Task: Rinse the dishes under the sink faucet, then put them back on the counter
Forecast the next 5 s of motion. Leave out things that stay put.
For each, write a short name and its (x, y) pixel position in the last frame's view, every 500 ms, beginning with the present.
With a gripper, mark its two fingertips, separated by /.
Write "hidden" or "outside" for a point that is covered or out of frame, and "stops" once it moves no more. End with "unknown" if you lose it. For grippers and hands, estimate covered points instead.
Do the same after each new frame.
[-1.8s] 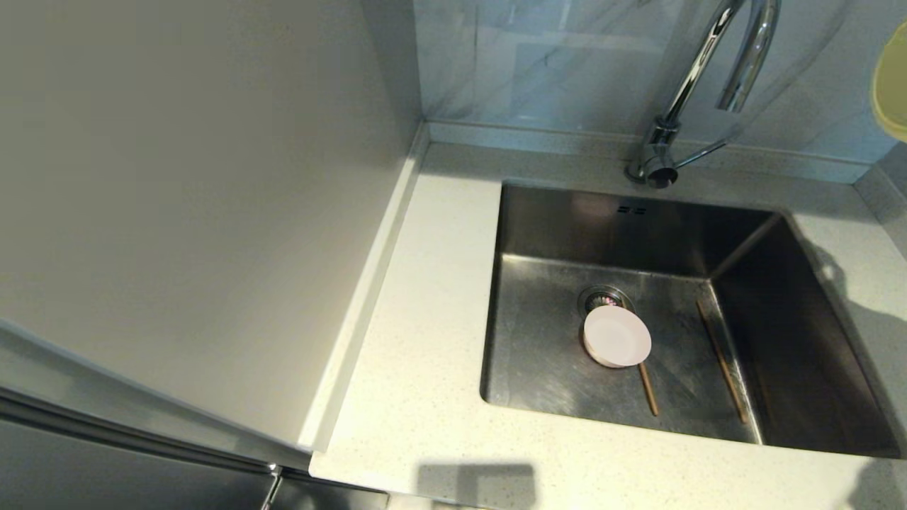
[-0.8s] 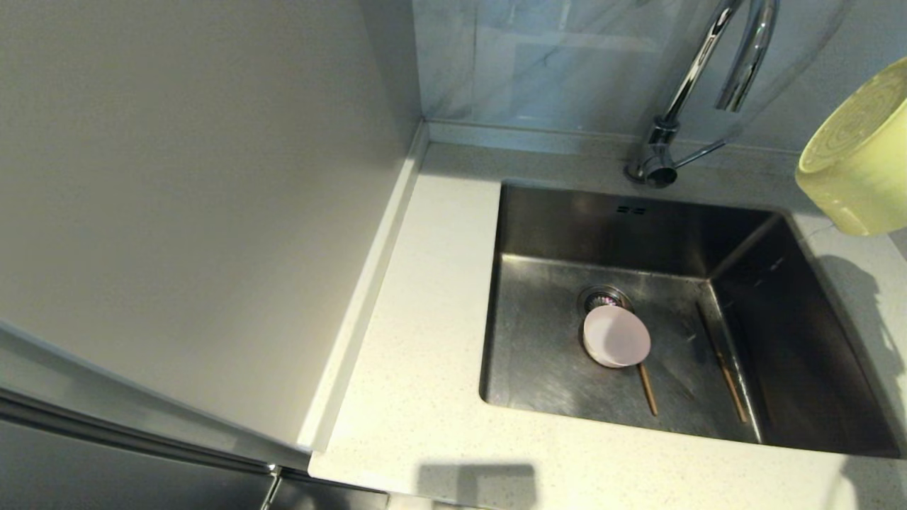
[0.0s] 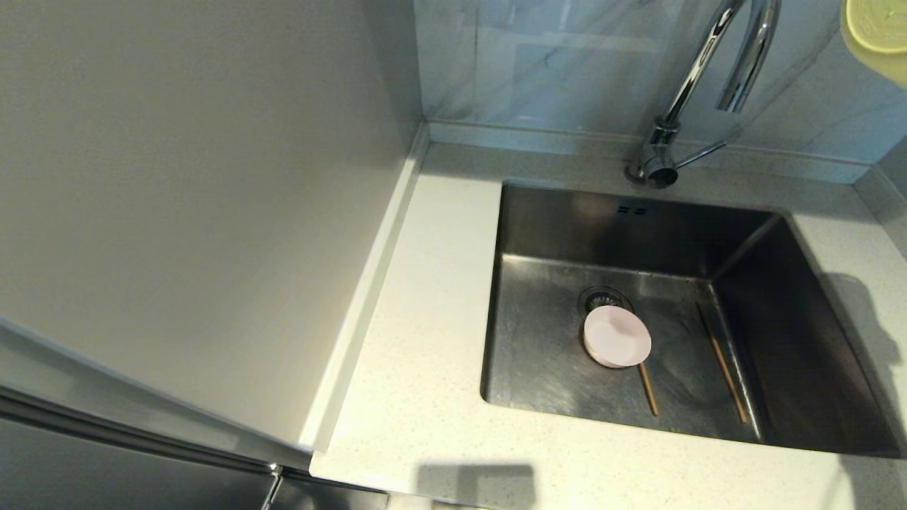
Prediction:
yellow plastic bowl: (894, 23) (895, 35) (862, 161) (877, 107) (892, 52) (904, 8) (901, 5) (879, 60) (843, 317) hidden (906, 177)
robot's right gripper: outside outside (855, 135)/(855, 137) (868, 136)/(869, 137) outside outside outside outside (856, 271)/(856, 273) outside outside

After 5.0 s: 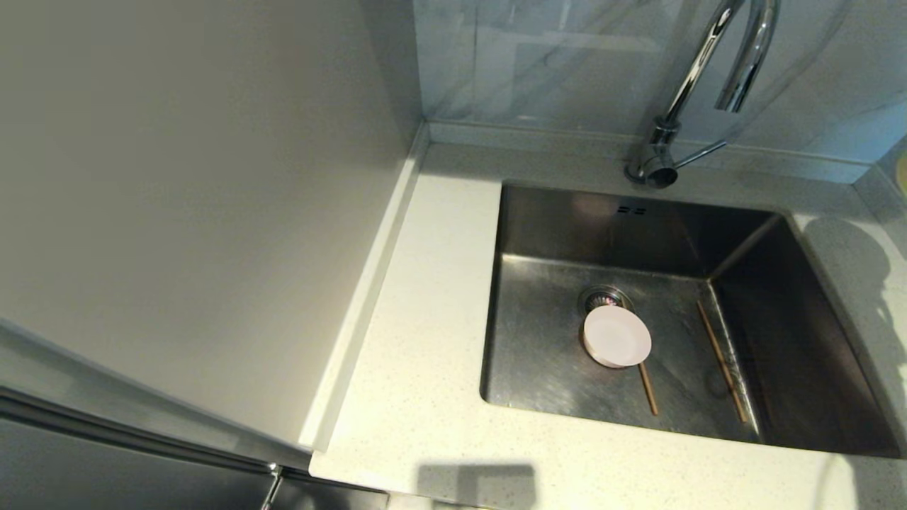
yellow plastic bowl: (906, 177) (897, 200) (889, 222) (883, 234) (879, 239) (874, 243) stops
robot's right gripper: outside (889, 208)/(891, 207) (865, 241)/(866, 240) (860, 256)/(862, 255) (845, 253)/(880, 237) (848, 207)/outside (799, 297)/(861, 269) (749, 316)/(807, 291) (682, 326)/(743, 320) (657, 338)/(712, 331) (629, 336)/(678, 331)

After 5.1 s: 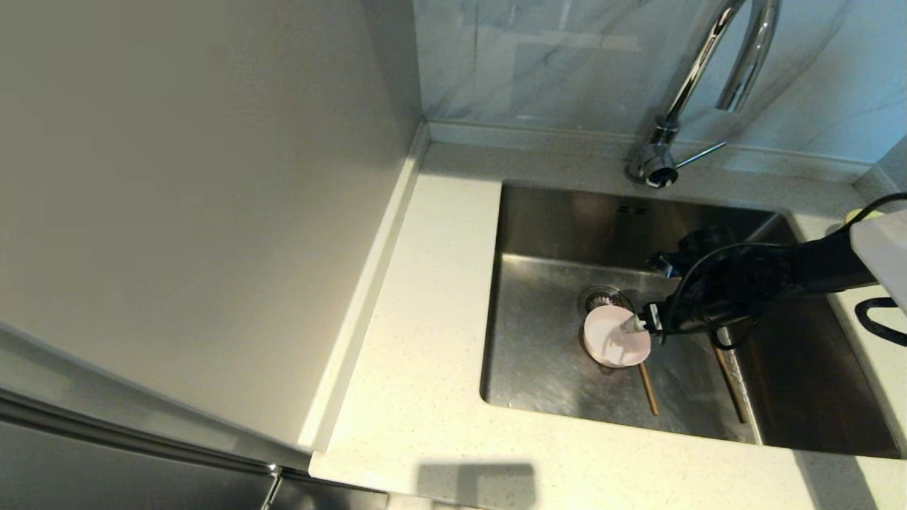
pink bowl: (616, 336) (616, 336) (616, 336) (616, 334) (631, 324) (665, 306) (710, 282) (754, 234) (777, 220) (807, 190) (827, 161)
wooden chopstick: (641, 358) (641, 358) (641, 358) (641, 358) (649, 357) (653, 356) (660, 356) (693, 366) (713, 373) (704, 370) (696, 368)
robot's right gripper: (626, 336)/(674, 331) (618, 339)/(663, 335) (622, 343)/(658, 339) (641, 336)/(642, 336) (658, 328)/(659, 328) (696, 306)/(698, 305) (744, 280)/(745, 279) (792, 226)/(793, 226) (816, 213)/(818, 213) (857, 167)/(859, 167) (866, 175)/(868, 175)

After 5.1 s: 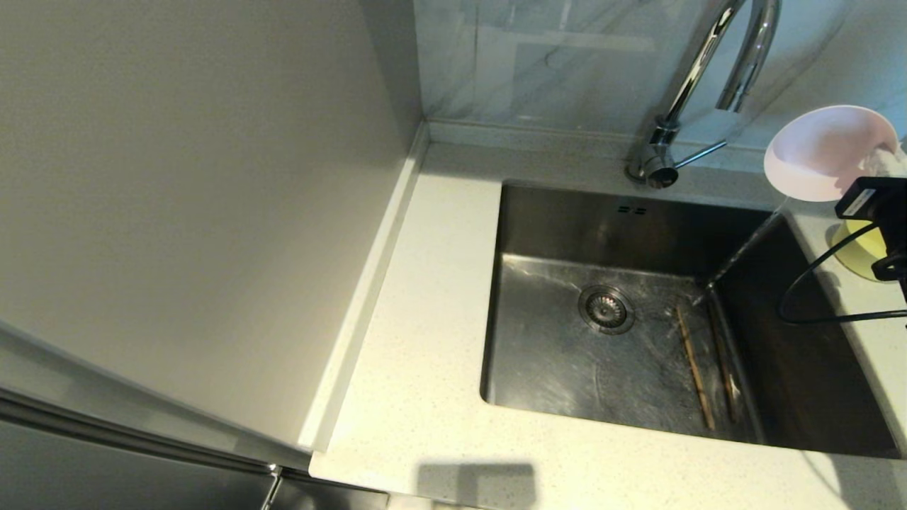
pink bowl: (830, 153) (853, 102) (871, 150) (887, 222) (904, 295) (906, 314) (905, 324) (904, 321) (905, 327) stops
robot's right gripper: (877, 155)/(879, 155) outside outside outside outside outside outside outside outside outside (895, 278)/outside

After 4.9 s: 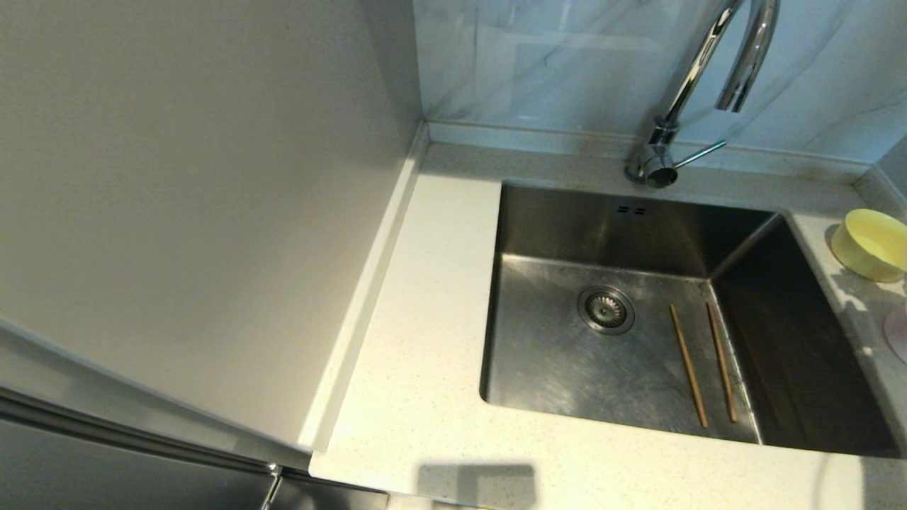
robot's right gripper: outside (794, 268)/(864, 241) (764, 338)/(825, 311) (715, 344)/(762, 317) (687, 329)/(730, 303) (690, 334)/(738, 312) (682, 348)/(734, 329) (674, 351)/(723, 337) (687, 345)/(735, 336) (694, 370)/(739, 359) (699, 377)/(741, 365)

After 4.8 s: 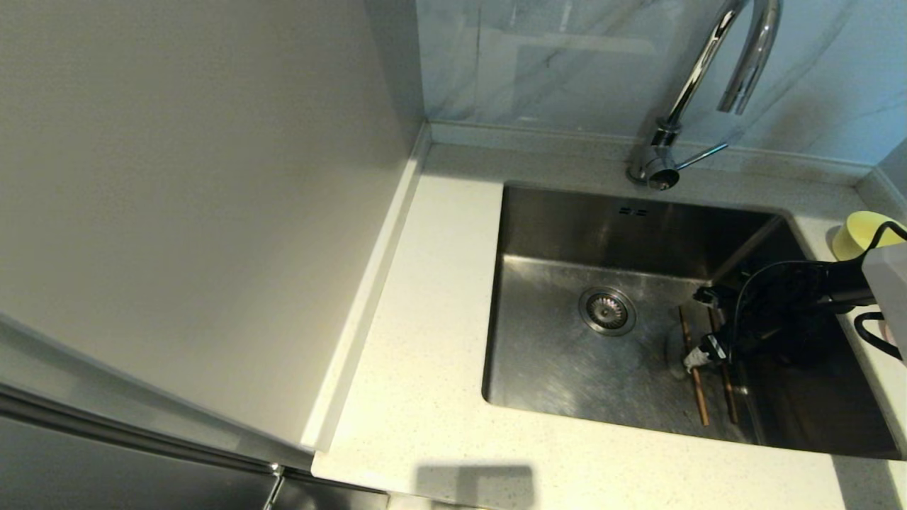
wooden chopstick: (694, 366) (700, 358) (706, 350) (716, 330) (732, 303) (756, 277) (779, 250) (847, 181) (890, 142) hidden hidden
wooden chopstick: (723, 363) (717, 357) (713, 351) (721, 330) (736, 303) (761, 277) (785, 251) (852, 183) (895, 144) hidden hidden
robot's right gripper: (697, 375)/(742, 364) (705, 374)/(732, 366) (711, 359)/(714, 358) (718, 332)/(722, 331) (731, 312)/(734, 311) (746, 296)/(750, 296) (778, 265)/(784, 265) (845, 193)/(851, 194) outside outside outside

